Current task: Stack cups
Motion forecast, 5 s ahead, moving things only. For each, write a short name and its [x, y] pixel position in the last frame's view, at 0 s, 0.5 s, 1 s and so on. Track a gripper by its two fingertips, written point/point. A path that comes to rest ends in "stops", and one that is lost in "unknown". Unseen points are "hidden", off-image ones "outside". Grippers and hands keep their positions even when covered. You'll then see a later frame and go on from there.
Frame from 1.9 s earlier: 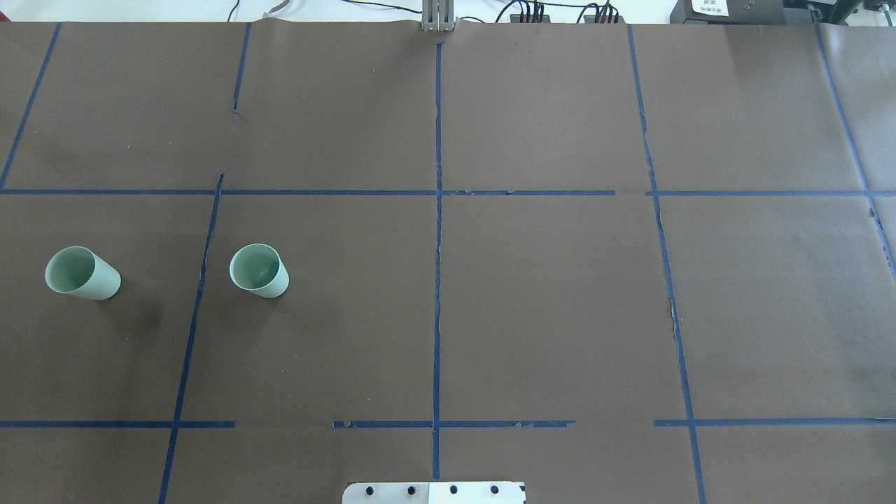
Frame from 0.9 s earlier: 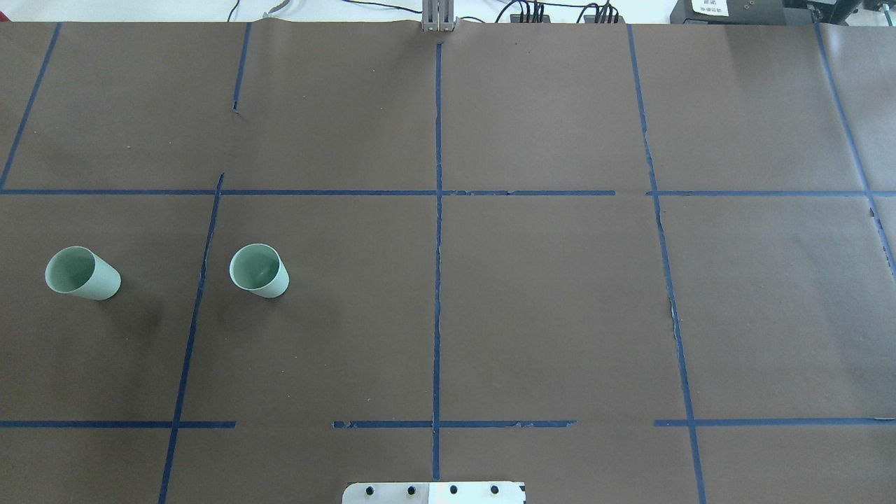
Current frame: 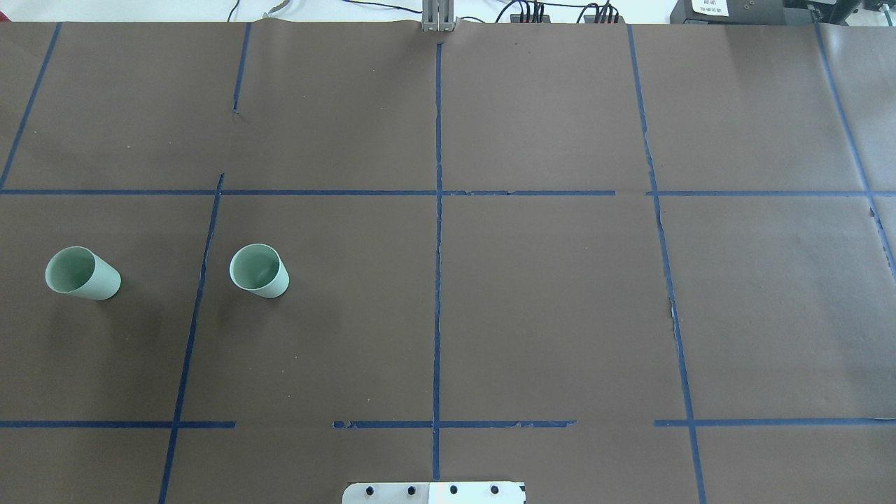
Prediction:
mint green cup: [83, 273] [83, 273] [83, 273] [83, 273] [83, 273] [85, 270] [122, 264] [181, 258] [233, 253] [233, 248] [244, 257]
robot's left gripper: outside outside outside/[41, 275] [7, 283]/[60, 276] [16, 281]/[63, 274] [51, 275]/[54, 275] [84, 251]/[85, 250] [180, 240]/[181, 239] [204, 267]/[206, 266] [205, 262]/[206, 261] [206, 259]/[208, 258]

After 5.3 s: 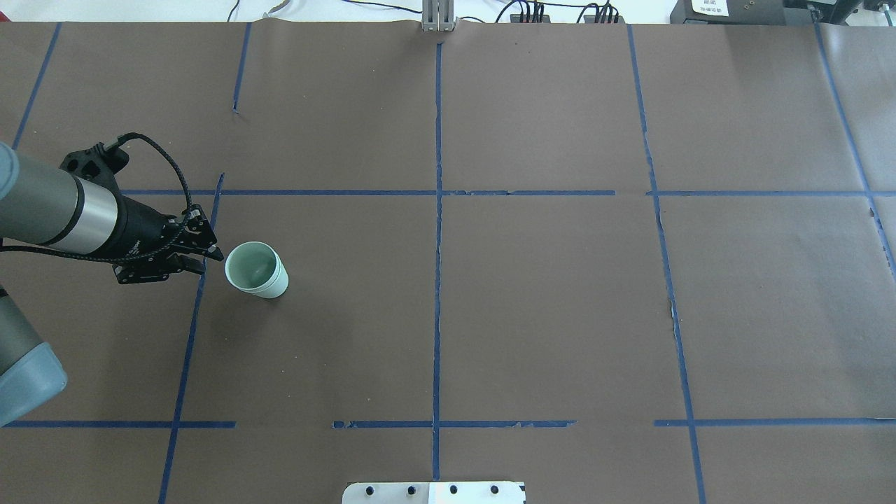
robot's left gripper: [207, 263]/[213, 259] [190, 269]/[228, 244] [64, 224]/[107, 214] outside outside outside outside outside outside outside outside

